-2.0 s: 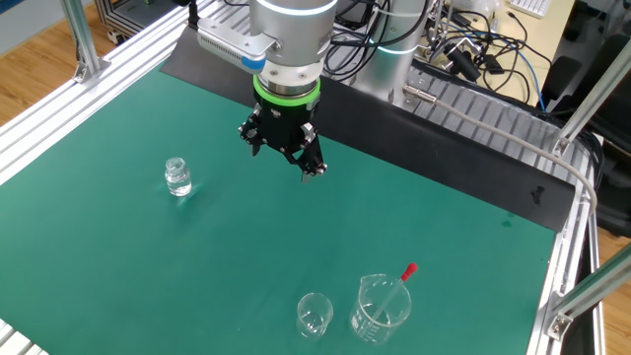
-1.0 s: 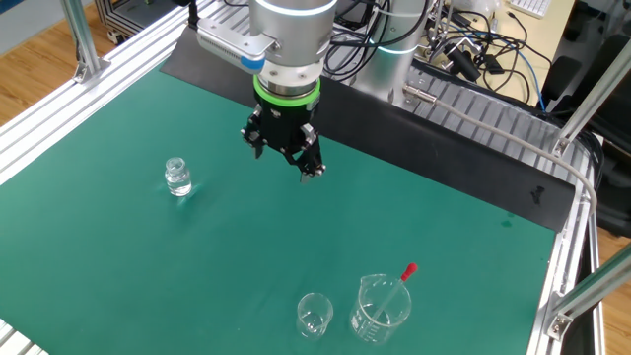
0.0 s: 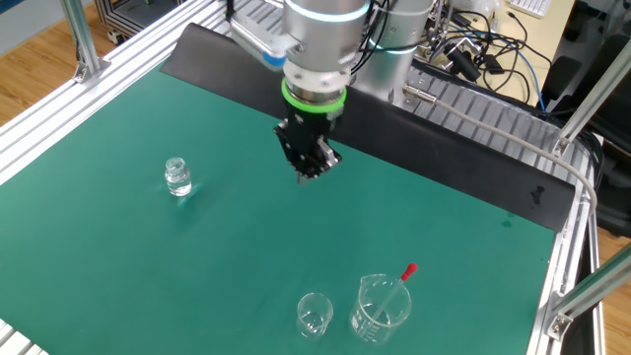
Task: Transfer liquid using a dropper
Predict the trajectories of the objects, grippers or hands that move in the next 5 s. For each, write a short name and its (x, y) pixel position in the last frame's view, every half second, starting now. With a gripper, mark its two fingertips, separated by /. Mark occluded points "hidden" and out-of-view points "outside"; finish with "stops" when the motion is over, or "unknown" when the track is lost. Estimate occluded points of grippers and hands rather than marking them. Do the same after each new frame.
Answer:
gripper: (303, 183)/(302, 182) (338, 191)/(338, 191) (371, 201)/(371, 201) (372, 201)/(372, 201) (372, 200)/(372, 200) (375, 203)/(374, 202) (404, 223)/(388, 212) (427, 239)/(408, 224) (433, 249)/(414, 233) (436, 261)/(409, 237) (441, 271)/(414, 247)

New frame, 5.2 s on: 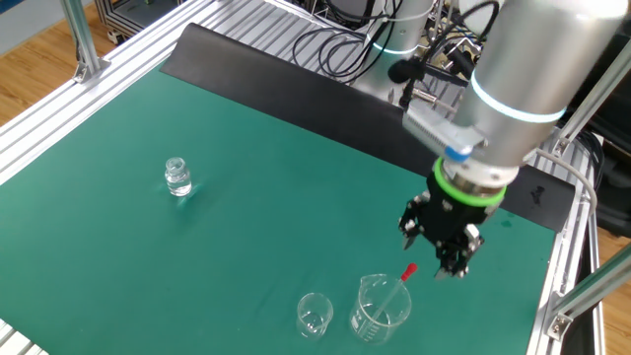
gripper: (439, 281)/(412, 256) (437, 280)/(410, 256) (427, 275)/(417, 267) (428, 277)/(414, 265) (427, 278)/(412, 265) (423, 277)/(414, 268) (424, 276)/(414, 268) (419, 272)/(419, 272) (418, 272)/(418, 272) (415, 268)/(415, 268) (416, 260)/(416, 259)

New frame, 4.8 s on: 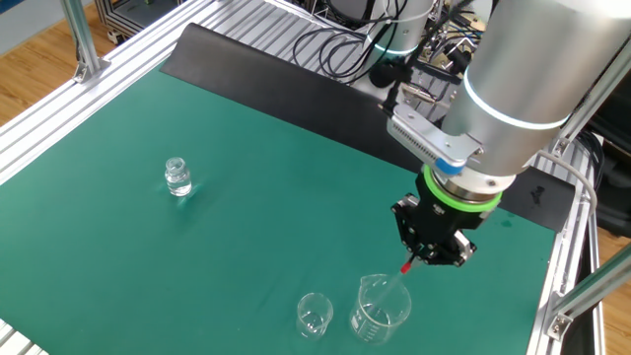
glass dropper with red bulb: (389, 289) (391, 273) (393, 237) (371, 224) (342, 208) (325, 199) (324, 200) (324, 199) (310, 190) (288, 176) (259, 153)
gripper: (416, 264)/(415, 264) (418, 244)/(417, 243) (418, 212)/(417, 212) (406, 186)/(406, 186) (358, 172)/(357, 171) (339, 172)/(338, 172) (339, 170)/(339, 170) (340, 170)/(339, 170) (330, 164)/(329, 164) (299, 146)/(298, 146) (256, 112)/(256, 112)

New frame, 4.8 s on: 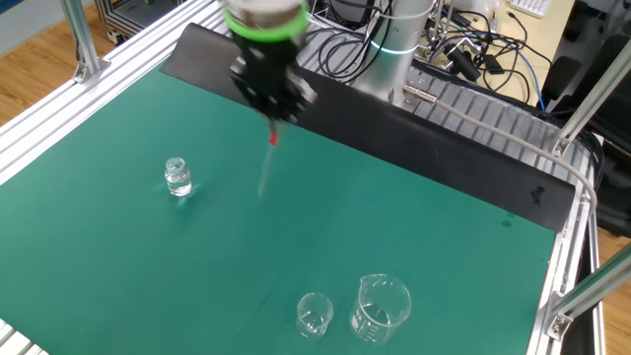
glass dropper with red bulb: (268, 162) (244, 139) (234, 129) (231, 127) (230, 126) (220, 122) (206, 117) (195, 112) (186, 111) (181, 113) (179, 119)
gripper: (275, 128)/(274, 128) (247, 102)/(246, 102) (235, 93)/(235, 93) (235, 93)/(234, 93) (235, 93)/(234, 93) (230, 90)/(229, 90) (211, 86)/(210, 85) (198, 79)/(197, 79) (188, 77)/(188, 77) (183, 80)/(183, 79) (182, 87)/(181, 87)

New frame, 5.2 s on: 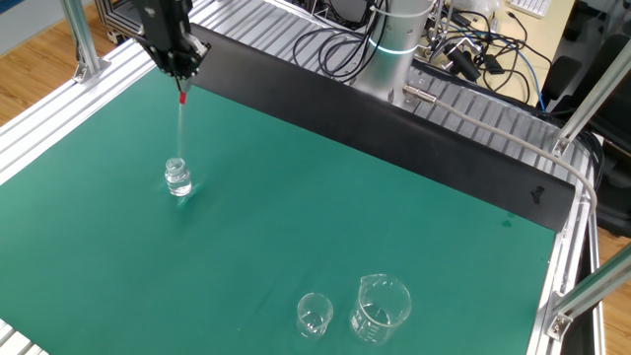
glass dropper with red bulb: (180, 121) (180, 128) (185, 133) (185, 134) (185, 135) (182, 130) (178, 124) (175, 117) (174, 116) (179, 121) (183, 125)
gripper: (183, 89)/(183, 89) (183, 94)/(183, 94) (187, 100)/(186, 100) (188, 105)/(187, 104) (189, 104)/(188, 104) (183, 99)/(183, 99) (181, 89)/(180, 89) (178, 85)/(177, 84) (177, 83)/(177, 83) (184, 86)/(184, 85) (186, 93)/(186, 93)

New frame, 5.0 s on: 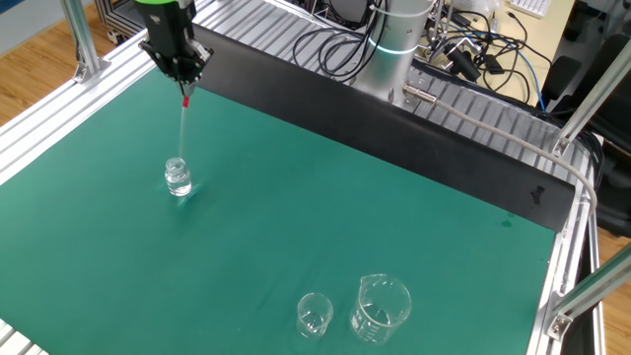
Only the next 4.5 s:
glass dropper with red bulb: (183, 125) (186, 133) (186, 137) (182, 141) (182, 142) (175, 148) stops
gripper: (188, 95)/(188, 94) (192, 102)/(191, 102) (192, 105)/(191, 105) (187, 110)/(187, 109) (188, 109)/(187, 109) (193, 111)/(181, 106) (196, 109)/(162, 96) (193, 109)/(159, 96) (188, 108)/(161, 98) (185, 107)/(164, 100)

